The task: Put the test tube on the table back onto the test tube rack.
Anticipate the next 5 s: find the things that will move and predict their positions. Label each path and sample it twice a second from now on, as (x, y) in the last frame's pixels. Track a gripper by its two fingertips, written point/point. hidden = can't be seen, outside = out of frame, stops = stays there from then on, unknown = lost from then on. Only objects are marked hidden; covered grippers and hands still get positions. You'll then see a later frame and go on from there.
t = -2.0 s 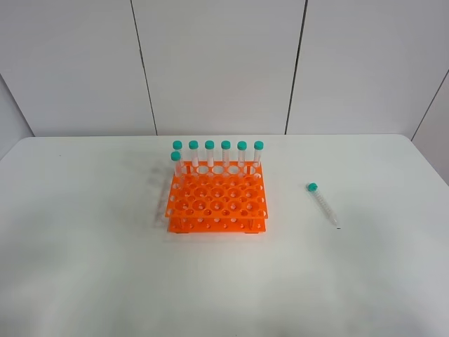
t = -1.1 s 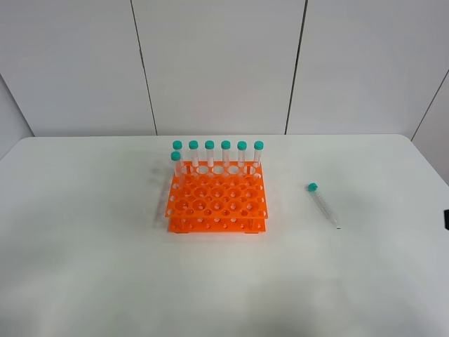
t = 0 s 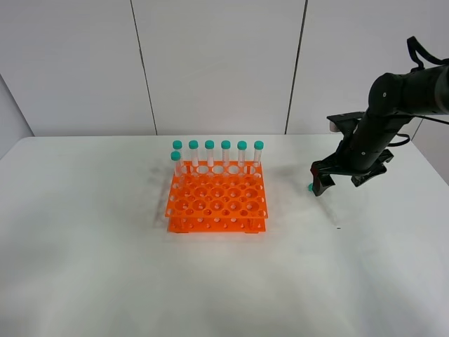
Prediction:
clear test tube with green cap: (323, 204) (323, 204) (327, 196) (337, 176) (347, 156) (372, 163) (319, 156) (242, 175) (232, 171) (230, 169) (229, 171)
left gripper: outside outside outside outside outside outside outside outside outside (119, 110)/(98, 131) (184, 115)/(166, 136)
right gripper: (317, 195)/(356, 186) (312, 207)/(351, 198) (315, 205)/(349, 198) (329, 185)/(353, 180) (344, 165)/(356, 161) (370, 175)/(379, 170) (318, 172)/(328, 177) (244, 189)/(263, 203) (233, 184)/(254, 198) (231, 181)/(252, 194) (229, 183)/(250, 195)

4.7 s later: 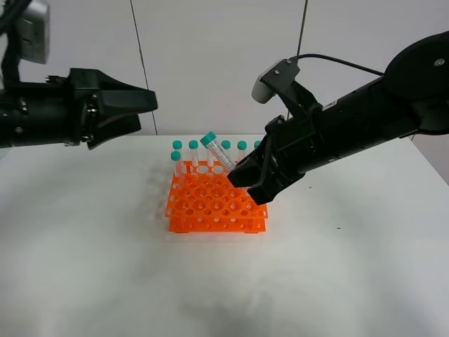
left gripper: (156, 101)/(140, 124) (200, 123)/(181, 142) (219, 132)/(199, 150) (218, 133)/(201, 149) (218, 133)/(202, 149) (216, 135)/(203, 147) stops
right gripper: (231, 180)/(251, 193) (228, 184)/(249, 196) (226, 185)/(248, 196) (225, 184)/(247, 194) (223, 184)/(246, 193) (222, 184)/(245, 192) (222, 183)/(245, 192) (210, 189)/(248, 198) (220, 181)/(264, 183) (278, 162)/(327, 148) (348, 156)/(401, 147)

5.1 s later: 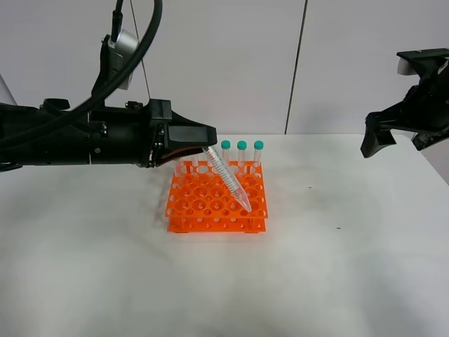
clear test tube with green cap: (224, 173) (224, 173) (224, 173) (224, 173) (224, 173) (224, 173) (224, 173) (219, 147) (185, 124) hidden hidden
left gripper: (215, 136)/(206, 145) (215, 136)/(206, 145) (215, 136)/(206, 145) (215, 136)/(206, 145) (215, 136)/(206, 145) (215, 136)/(206, 145) (215, 136)/(206, 144) (205, 104)/(195, 115) (175, 84)/(165, 91) (130, 84)/(126, 74) (154, 118)/(153, 92)
right gripper: (365, 156)/(418, 150) (377, 177)/(429, 171) (388, 197)/(440, 192) (398, 214)/(448, 209) outside outside outside outside outside outside outside

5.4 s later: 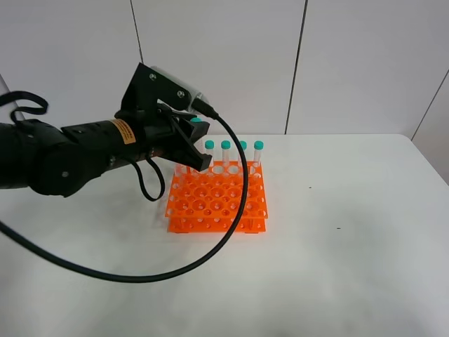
clear test tube with green cap: (199, 144) (195, 144) (195, 145) (195, 156) (196, 166) (196, 170) (196, 171) (196, 173) stops
left gripper: (208, 162)/(207, 127) (210, 151)/(202, 129) (211, 146)/(202, 129) (212, 157)/(203, 141) (213, 168)/(203, 152) (213, 171)/(204, 155) (213, 166)/(204, 151) (211, 151)/(203, 136) (209, 135)/(201, 121) (187, 126)/(173, 115) (147, 121)/(120, 115)

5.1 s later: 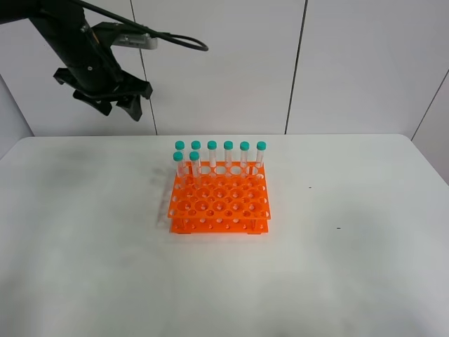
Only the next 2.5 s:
left gripper: (138, 120)/(107, 115) (81, 147)/(47, 145) (41, 199)/(19, 198) outside outside outside

